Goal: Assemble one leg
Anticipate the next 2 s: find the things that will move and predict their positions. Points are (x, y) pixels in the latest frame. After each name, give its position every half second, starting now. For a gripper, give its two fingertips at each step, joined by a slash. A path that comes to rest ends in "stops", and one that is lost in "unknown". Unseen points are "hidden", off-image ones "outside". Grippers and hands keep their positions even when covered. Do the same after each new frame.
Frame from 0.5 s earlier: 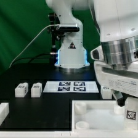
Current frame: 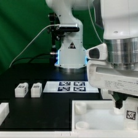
robot gripper: (119, 108)/(137, 112) (126, 108)/(133, 114) (133, 108)/(127, 115) (136, 105)/(125, 114) (137, 96)/(131, 104)

